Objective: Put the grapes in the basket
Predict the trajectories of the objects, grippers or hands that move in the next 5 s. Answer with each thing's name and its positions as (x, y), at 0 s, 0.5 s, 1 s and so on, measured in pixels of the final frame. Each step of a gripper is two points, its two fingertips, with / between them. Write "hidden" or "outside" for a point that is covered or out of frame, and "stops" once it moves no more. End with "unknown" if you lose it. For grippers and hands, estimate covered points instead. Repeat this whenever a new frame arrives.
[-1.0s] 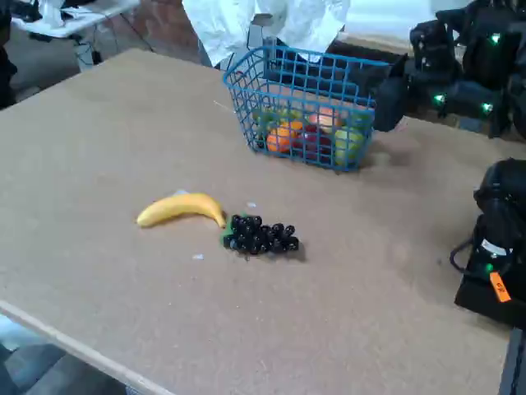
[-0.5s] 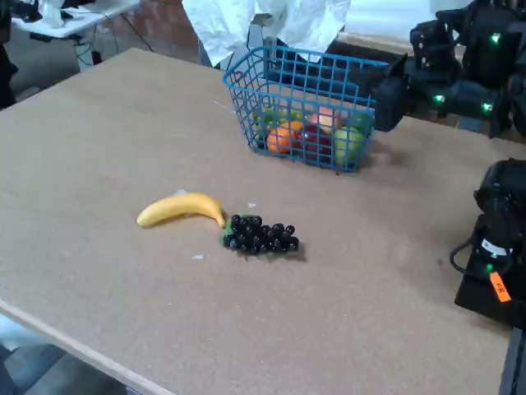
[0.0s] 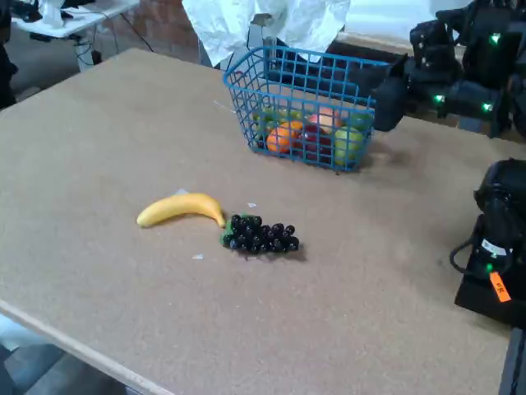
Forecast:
dark grape bunch: (259, 235) (259, 235) (259, 235) (259, 235) (259, 235) (259, 235) (259, 236) (258, 236) (258, 237) (246, 238) (249, 238)
gripper: (348, 73)/(348, 73) (348, 73)/(348, 73) (343, 60)/(343, 60) (306, 63)/(306, 63) (280, 124)/(290, 113) (275, 165)/(290, 150) (274, 193)/(288, 179) (269, 194)/(283, 180) (245, 226)/(260, 210) (232, 245)/(246, 224) (243, 248)/(257, 226)

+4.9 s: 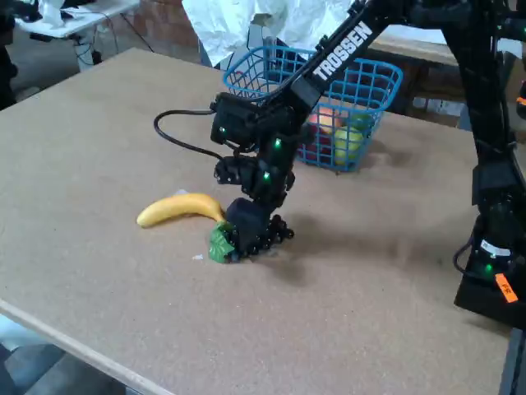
dark grape bunch: (249, 238) (250, 237) (249, 235) (218, 169) (269, 101) (321, 34) (340, 31) (336, 66) (328, 85) (321, 98) (313, 110)
gripper: (242, 247)/(257, 225) (248, 263)/(261, 243) (246, 250)/(253, 240) (214, 175)/(221, 166) (241, 50)/(253, 38) (303, 6)/outside (343, 22)/(356, 17) (328, 73)/(339, 68) (312, 78)/(322, 74) (301, 76)/(326, 68) (301, 76)/(326, 67)

